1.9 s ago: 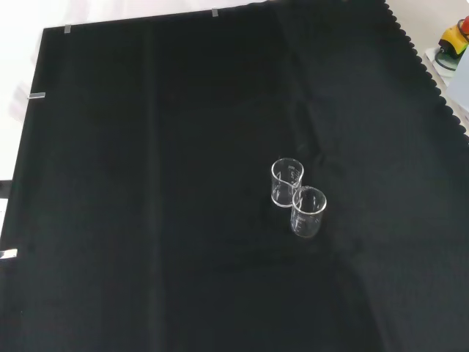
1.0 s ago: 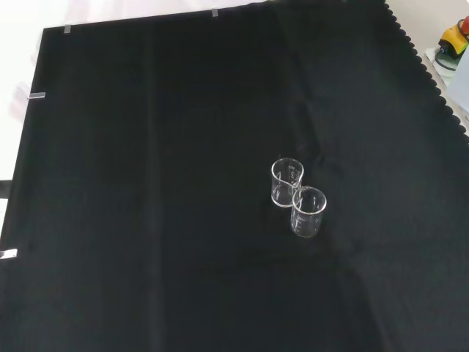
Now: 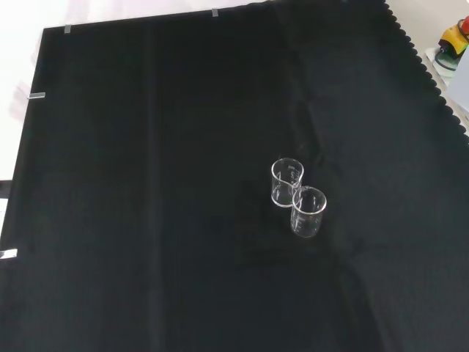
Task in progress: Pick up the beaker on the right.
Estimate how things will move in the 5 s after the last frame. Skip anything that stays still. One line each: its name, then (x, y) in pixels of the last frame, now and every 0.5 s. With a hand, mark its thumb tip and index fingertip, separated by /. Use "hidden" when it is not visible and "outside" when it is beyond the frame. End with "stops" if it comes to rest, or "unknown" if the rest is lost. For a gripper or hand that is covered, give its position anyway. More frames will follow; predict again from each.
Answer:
black and white robot hand: outside outside (318, 19)/(265, 2) (303, 30)/(251, 12) (296, 41)/(243, 26) (292, 58)/(238, 48) (290, 79)/(238, 75) (294, 93)/(240, 92) (298, 104)/(242, 105) (301, 116)/(246, 120) (300, 130)/(245, 134)

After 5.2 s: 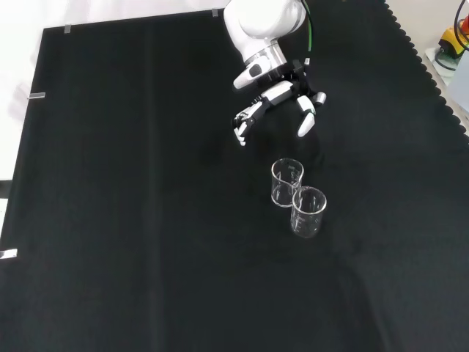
black and white robot hand: (299, 135)/(244, 140) (302, 147)/(246, 153) (306, 155)/(250, 161) (307, 158)/(252, 165) (308, 162)/(255, 170) (309, 166)/(257, 175) (309, 170)/(259, 181) (310, 175)/(260, 187) (310, 178)/(262, 192) stops

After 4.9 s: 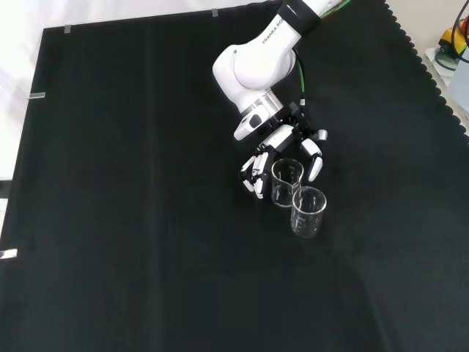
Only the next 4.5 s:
clear glass beaker: (287, 183) (287, 183) (287, 183) (287, 183) (288, 183) (292, 181) (292, 172) (289, 160) (291, 153) (295, 148)
black and white robot hand: (309, 180)/(262, 194) (308, 182)/(265, 197) (307, 183)/(265, 199) (306, 183)/(265, 200) (306, 185)/(272, 200) (314, 186)/(276, 195) (316, 179)/(275, 184) (313, 166)/(271, 171) (316, 159)/(273, 165) (320, 154)/(277, 161)

